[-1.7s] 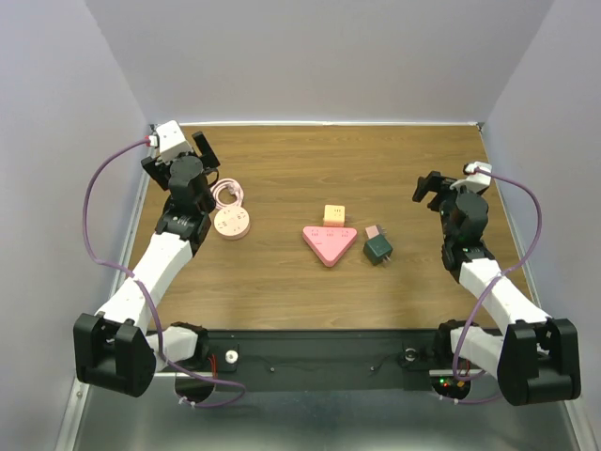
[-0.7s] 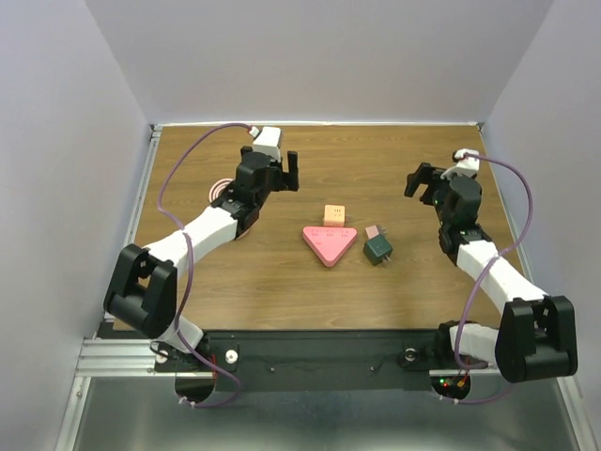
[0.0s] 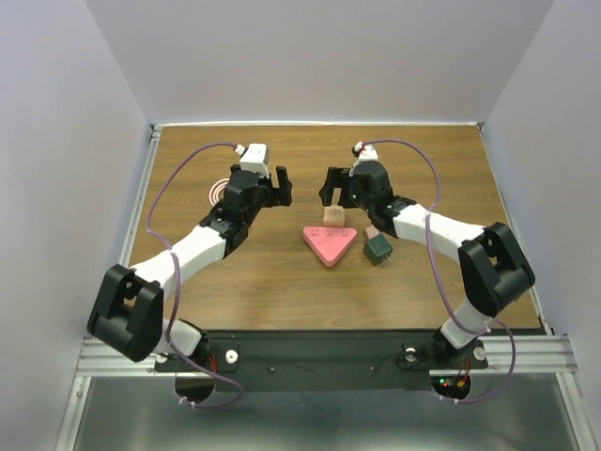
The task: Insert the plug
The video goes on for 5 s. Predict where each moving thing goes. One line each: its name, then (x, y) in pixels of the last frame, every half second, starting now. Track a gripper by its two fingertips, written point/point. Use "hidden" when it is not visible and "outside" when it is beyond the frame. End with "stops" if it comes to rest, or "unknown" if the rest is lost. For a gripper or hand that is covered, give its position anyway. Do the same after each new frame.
beige cube plug adapter: (334, 215) (334, 215) (334, 215) (327, 215) (322, 200) (318, 180) (315, 165) (316, 166) (322, 179) (326, 195) (329, 207)
robot's left gripper: (259, 181)/(289, 183) (251, 181)/(281, 183) (248, 181)/(279, 183) (251, 181)/(281, 185) (271, 176)/(298, 191) (282, 169)/(307, 188) (302, 157)/(326, 179) (312, 158)/(330, 177) (317, 169)/(332, 189) (322, 195)/(334, 216) (329, 204)/(337, 225)
robot's right gripper: (322, 189)/(349, 189) (317, 202)/(344, 202) (323, 210)/(346, 210) (320, 209)/(339, 208) (324, 164)/(340, 166) (318, 154)/(326, 160) (319, 156)/(323, 163) (320, 155)/(322, 163) (322, 163)/(325, 171) (326, 175)/(335, 180) (341, 190)/(349, 169)

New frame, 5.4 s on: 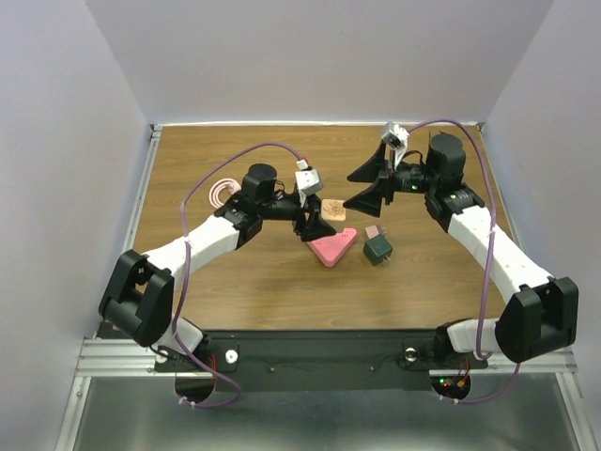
beige cube plug adapter: (332, 211) (334, 213) (336, 215) (338, 215) (339, 216) (341, 222) (343, 228) (343, 224) stops
robot's left gripper: (330, 212)/(336, 232) (336, 214)/(340, 235) (335, 216)/(340, 237) (336, 216)/(340, 236) (336, 217)/(340, 238) (339, 223)/(341, 245) (339, 227)/(341, 249) (340, 223)/(342, 245) stops
robot's right gripper: (343, 204)/(346, 179) (334, 217)/(338, 191) (331, 223)/(334, 198) (330, 229)/(332, 210) (331, 231)/(334, 210) (333, 230)/(338, 206) (334, 230)/(337, 206) (334, 233)/(336, 209) stops

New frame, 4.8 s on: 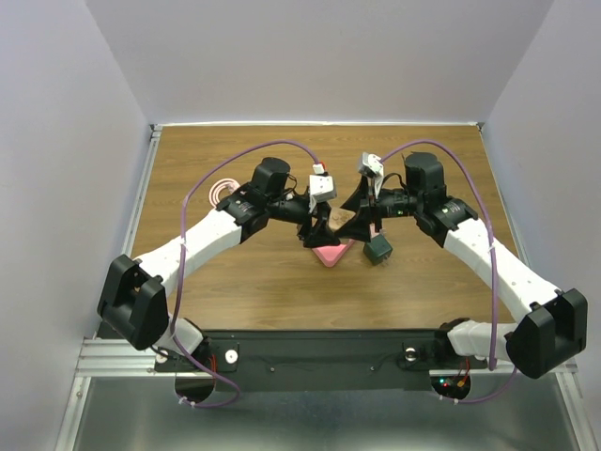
beige cube plug adapter: (341, 223) (341, 223) (345, 204) (352, 192) (349, 192) (346, 194) (346, 194) (346, 194) (345, 196) (342, 204) (328, 219)
round pink power socket: hidden hidden hidden (232, 223) (232, 223) (232, 223) (232, 223) (232, 223) (227, 226) (265, 229) (282, 230)
coiled pink power cord: (226, 194) (226, 194) (226, 194) hidden (226, 194) (226, 194) (226, 194) (226, 194) (234, 195) (286, 204) (311, 209)
robot's left gripper: (338, 221)/(341, 244) (336, 220)/(340, 242) (331, 202)/(340, 231) (259, 173)/(287, 181) (205, 202)/(233, 190) (194, 214)/(220, 199) (202, 208)/(225, 195) (203, 211)/(222, 200) (217, 203)/(217, 203) (271, 205)/(271, 205) (292, 205)/(298, 205)
robot's right gripper: (333, 233)/(335, 213) (333, 231)/(335, 212) (337, 211)/(346, 195) (342, 202)/(355, 187) (339, 202)/(352, 188) (337, 203)/(348, 188) (337, 202)/(349, 187) (337, 203)/(348, 188) (336, 205)/(347, 190) (334, 210)/(343, 194) (322, 224)/(329, 209)

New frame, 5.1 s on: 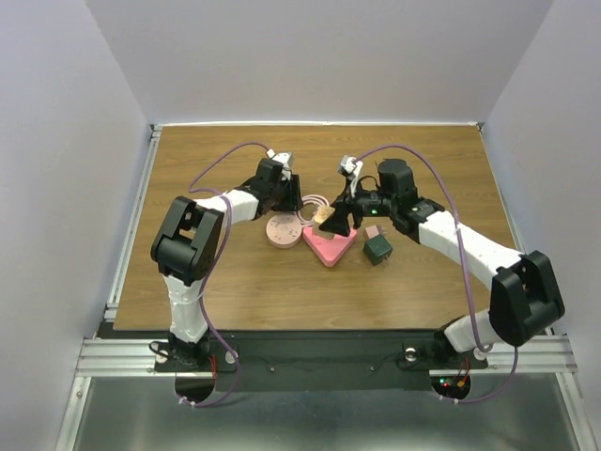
beige cube plug adapter: (324, 222) (304, 228) (300, 225) (297, 225) (293, 224) (292, 220) (291, 217) (290, 218) (288, 217) (291, 217) (292, 219)
robot's left gripper: (287, 204)/(302, 204) (263, 190)/(282, 188) (254, 211)/(274, 207) (254, 213)/(274, 209) (256, 218)/(275, 214) (258, 219)/(273, 217) stops
robot's right gripper: (318, 226)/(324, 211) (297, 234)/(303, 218) (292, 231)/(298, 216) (288, 231)/(294, 216) (285, 230)/(290, 214) (284, 227)/(289, 212) (283, 225)/(288, 209) (282, 224)/(288, 209) (281, 223)/(287, 208) (283, 223)/(291, 208) (284, 225)/(292, 210)

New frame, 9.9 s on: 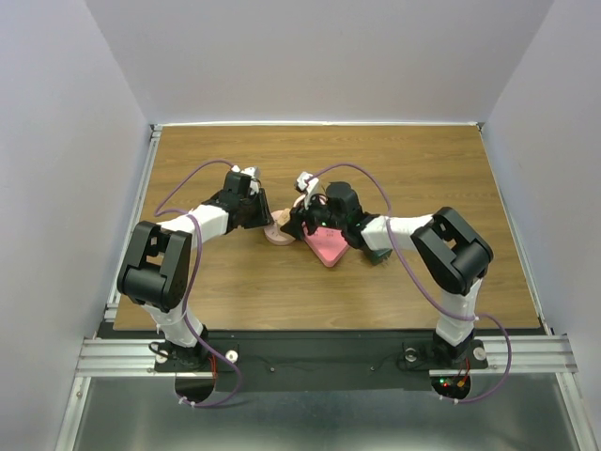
robot's left gripper: (264, 222)/(273, 221) (265, 221)/(273, 220) (267, 220)/(275, 219) (256, 214)/(276, 211) (247, 199)/(269, 195) (245, 198)/(271, 193) (246, 198)/(271, 192) (264, 193)/(290, 193) (274, 193)/(299, 195) stops
robot's right gripper: (283, 229)/(293, 215) (282, 233)/(293, 219) (284, 234)/(296, 221) (282, 229)/(295, 218) (283, 222)/(299, 213) (278, 223)/(293, 212) (278, 213)/(301, 198) (348, 214)/(379, 212) (360, 232)/(391, 231) (363, 239)/(393, 237) (361, 245)/(390, 241)

